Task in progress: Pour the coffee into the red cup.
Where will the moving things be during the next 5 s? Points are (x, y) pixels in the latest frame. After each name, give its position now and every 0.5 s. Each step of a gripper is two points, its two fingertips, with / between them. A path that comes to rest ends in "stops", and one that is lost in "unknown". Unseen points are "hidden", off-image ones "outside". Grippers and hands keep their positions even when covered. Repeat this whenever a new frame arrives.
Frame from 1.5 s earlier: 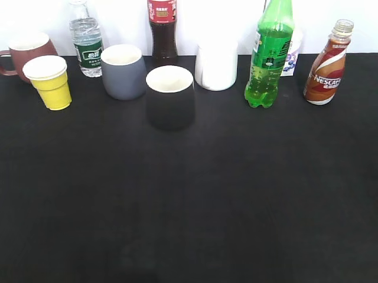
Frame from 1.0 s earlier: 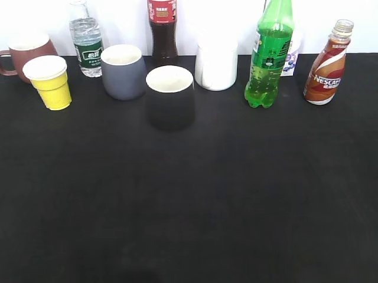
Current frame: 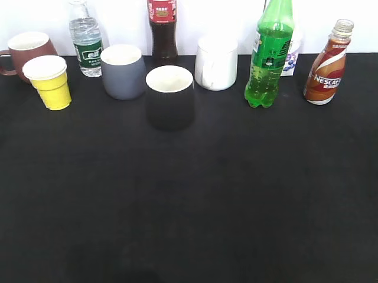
red mug: (31, 57) (30, 57) (30, 57) (30, 57) (29, 47) (30, 18) (95, 40) (126, 65) (149, 94) (150, 96) (153, 98)
Nescafe coffee bottle: (328, 64) (328, 64) (328, 64) (328, 64) (328, 64) (328, 64) (328, 64) (329, 64) (330, 63) (330, 62) (323, 52)
robot's left gripper: outside outside outside/(3, 67) (3, 61)/(15, 61) outside outside (87, 31)/(91, 33) (99, 50)/(103, 51) (125, 74)/(128, 76) stops
robot's right gripper: outside outside outside outside outside outside outside (362, 87)/outside (315, 78)/(349, 76) (304, 79)/(333, 78) (298, 78)/(321, 76)

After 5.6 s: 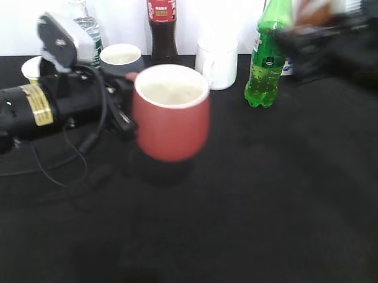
red mug: (169, 113) (184, 133) (185, 134) (184, 137) stops
Nescafe coffee bottle: (313, 18) (253, 41) (247, 63) (248, 65) (248, 64) (248, 63) (248, 62) stops
robot's left gripper: (149, 82)/(152, 84) (168, 95)/(170, 98) (168, 95)/(170, 98) (164, 102)/(166, 105) stops
robot's right gripper: (275, 36)/(306, 20) (228, 76)/(250, 42) (241, 75)/(253, 36) (248, 73)/(255, 34) (249, 64)/(254, 25) (249, 62)/(255, 22) stops

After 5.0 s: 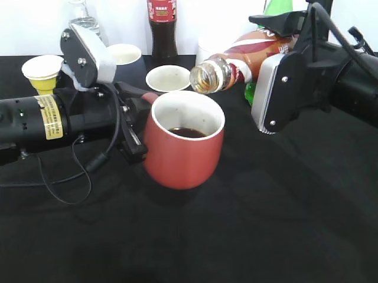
red mug: (184, 139) (184, 139) (145, 91) (93, 77) (42, 62) (6, 51) (26, 53) (30, 57) stops
Nescafe coffee bottle: (248, 60) (257, 37) (273, 25) (273, 24) (274, 22) (274, 21) (276, 19) (276, 19) (276, 19) hidden hidden
robot's left gripper: (165, 101)/(168, 104) (165, 100)/(168, 103) (125, 67)/(128, 69) (18, 18)/(22, 19) outside outside (10, 56)/(13, 57) (3, 60)/(17, 60) outside outside/(7, 54) outside/(9, 55)
robot's right gripper: (248, 61)/(256, 21) (242, 57)/(263, 18) (237, 49)/(267, 26) (237, 47)/(267, 27) (237, 47)/(267, 27) (237, 47)/(268, 27) (239, 45)/(270, 26) (239, 45)/(270, 26) (239, 44)/(270, 28) (313, 63)/(351, 58) (354, 55)/outside

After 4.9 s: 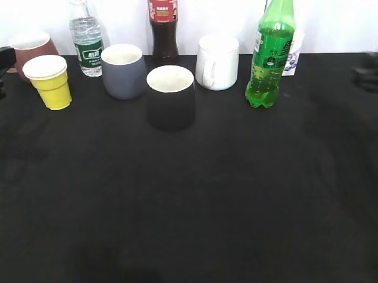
Nescafe coffee bottle: hidden (348, 42) (323, 55) (318, 58) stops
robot's left gripper: outside/(9, 55) outside/(9, 55) outside/(8, 55) outside/(8, 55) outside/(8, 54) outside outside outside outside outside outside
robot's right gripper: (373, 58)/outside (335, 66)/(361, 66) (295, 78)/(315, 72) (295, 75)/(320, 66) (305, 84)/(330, 76) (333, 75)/(365, 68) (300, 131)/(334, 115) outside outside outside outside

